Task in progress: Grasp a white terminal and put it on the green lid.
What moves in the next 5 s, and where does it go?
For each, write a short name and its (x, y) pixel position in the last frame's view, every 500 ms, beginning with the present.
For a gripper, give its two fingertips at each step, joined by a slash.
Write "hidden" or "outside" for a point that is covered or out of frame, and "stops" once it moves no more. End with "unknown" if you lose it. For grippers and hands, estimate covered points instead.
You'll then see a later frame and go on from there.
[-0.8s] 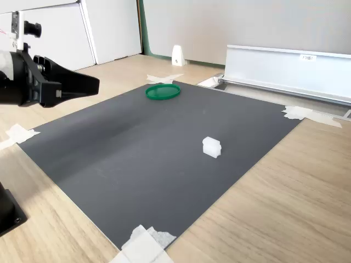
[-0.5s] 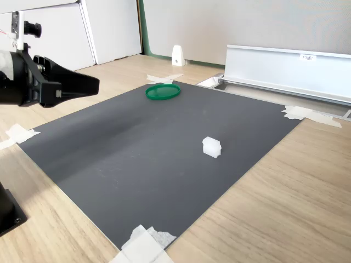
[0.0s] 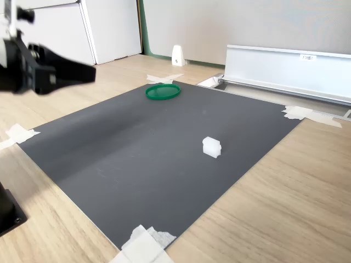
gripper: (89, 72)/(89, 72) outside (111, 22)/(111, 22) (131, 38)/(147, 37) (148, 36)/(188, 37) (179, 66)/(222, 74) (199, 88)/(239, 100) (193, 113)/(230, 126) (195, 125)/(231, 140) (189, 129)/(222, 144) (193, 138)/(229, 150)

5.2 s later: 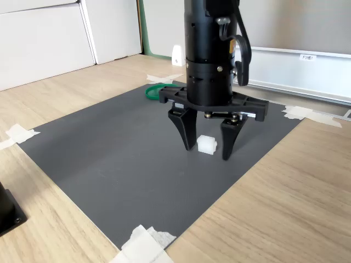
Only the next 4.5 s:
white terminal: (207, 145) (207, 145) (197, 136) (181, 66) (159, 64) (162, 75) (166, 86) stops
gripper: (191, 141)/(229, 152) (195, 144)/(222, 152) (188, 137)/(208, 142) (170, 57)/(188, 56) (150, 72)/(164, 71) (155, 89)/(169, 87) (151, 76)/(176, 71) (142, 18)/(157, 14) outside (85, 28)/(85, 28)

